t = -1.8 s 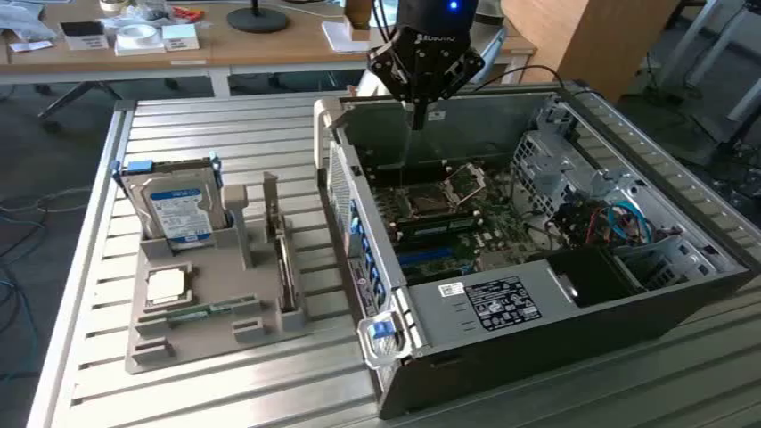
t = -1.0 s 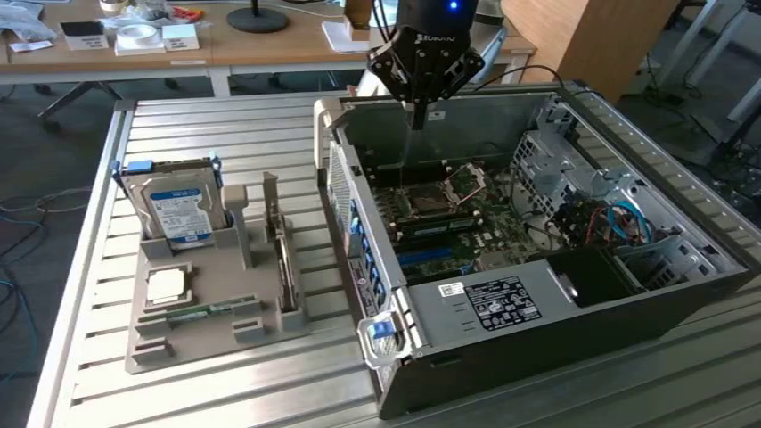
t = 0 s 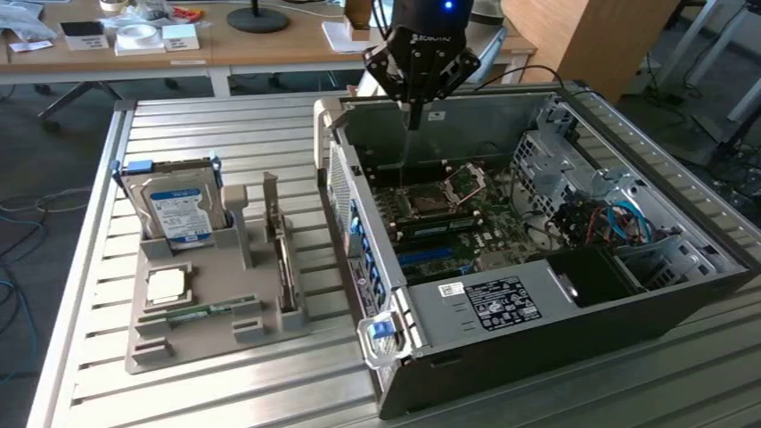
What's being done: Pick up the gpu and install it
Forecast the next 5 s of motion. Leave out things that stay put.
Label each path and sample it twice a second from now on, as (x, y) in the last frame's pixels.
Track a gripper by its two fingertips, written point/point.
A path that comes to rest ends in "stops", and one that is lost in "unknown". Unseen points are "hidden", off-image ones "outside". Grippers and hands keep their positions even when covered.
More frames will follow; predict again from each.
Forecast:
gripper: (410, 125)/(410, 125) (402, 126)/(402, 126) (392, 127)/(392, 127) (382, 128)/(381, 128) (370, 128)/(369, 128) (358, 129)/(357, 129) (348, 129)/(347, 129) (335, 129)/(334, 129) (322, 130)/(322, 130) (310, 132)/(309, 132) (295, 133)/(295, 133)

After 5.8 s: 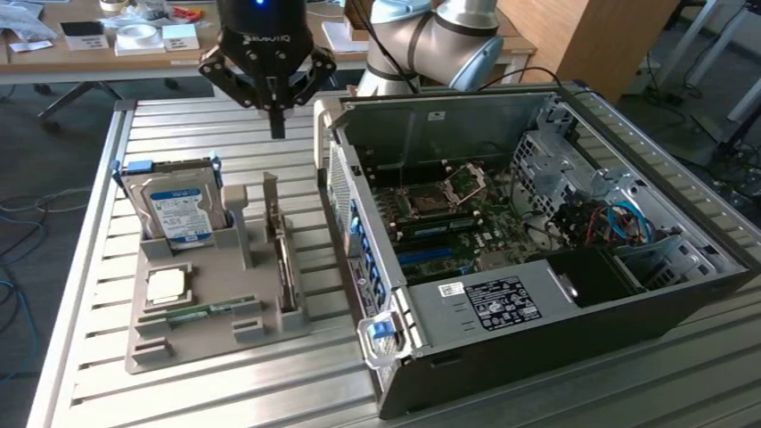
gripper: (278, 136)/(278, 136) (271, 137)/(270, 137) (271, 137)/(270, 137) (265, 137)/(264, 137) (261, 143)/(260, 143) (260, 153)/(260, 153) (261, 161)/(260, 161) (261, 169)/(261, 169) stops

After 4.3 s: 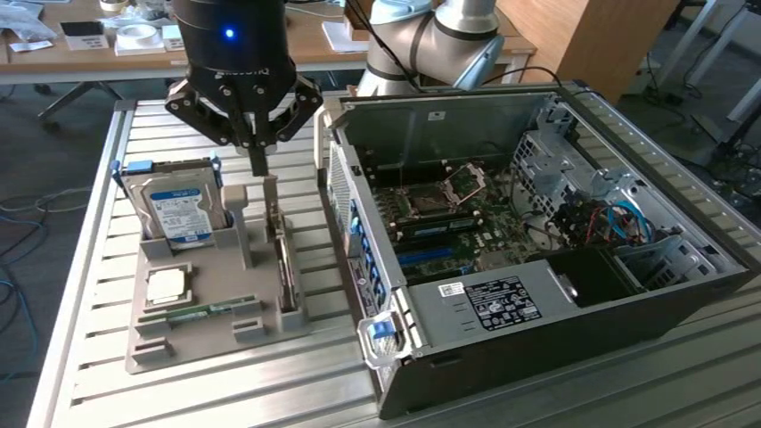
gripper: (262, 173)/(261, 173) (262, 174)/(261, 174) (262, 174)/(261, 174) (262, 174)/(261, 174) (263, 174)/(260, 174) (272, 173)/(252, 175) (281, 172)/(242, 175) (281, 172)/(242, 175) (281, 177)/(243, 180) (282, 183)/(245, 187) (283, 190)/(246, 193)

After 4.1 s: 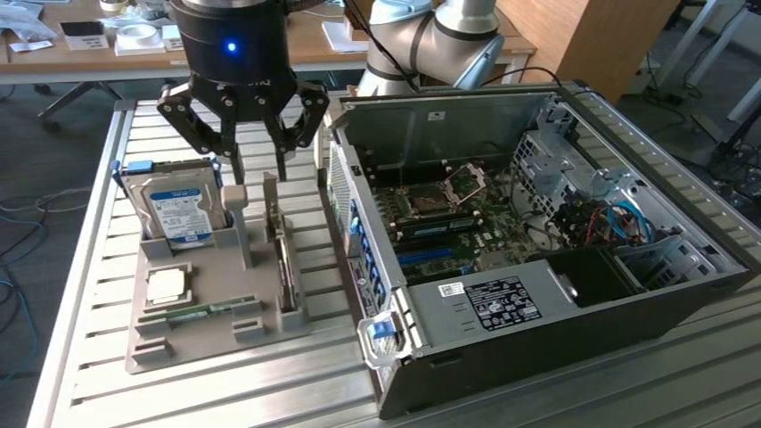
gripper: (281, 178)/(244, 181) (282, 185)/(245, 188) (283, 191)/(246, 194) (284, 198)/(247, 201) (284, 203)/(249, 207) (285, 206)/(249, 210) (285, 211)/(250, 215) (286, 217)/(251, 220) (286, 221)/(252, 225) (289, 224)/(256, 227) (291, 229)/(258, 232)

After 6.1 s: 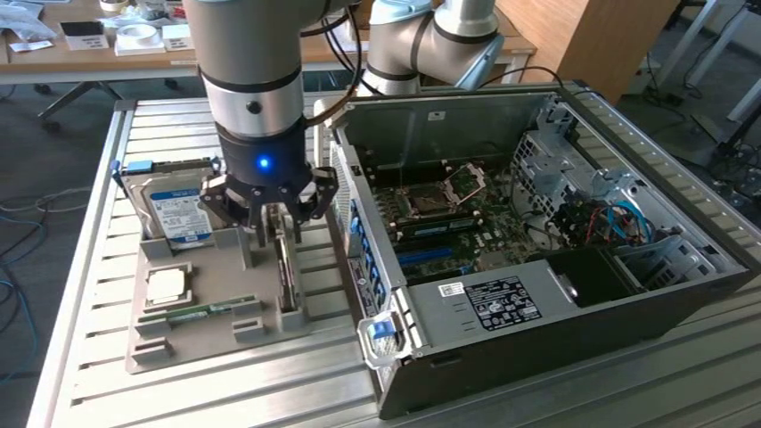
gripper: (297, 238)/(265, 242) (298, 243)/(267, 247) (299, 247)/(268, 251) (299, 252)/(269, 255) (300, 256)/(269, 260) stops

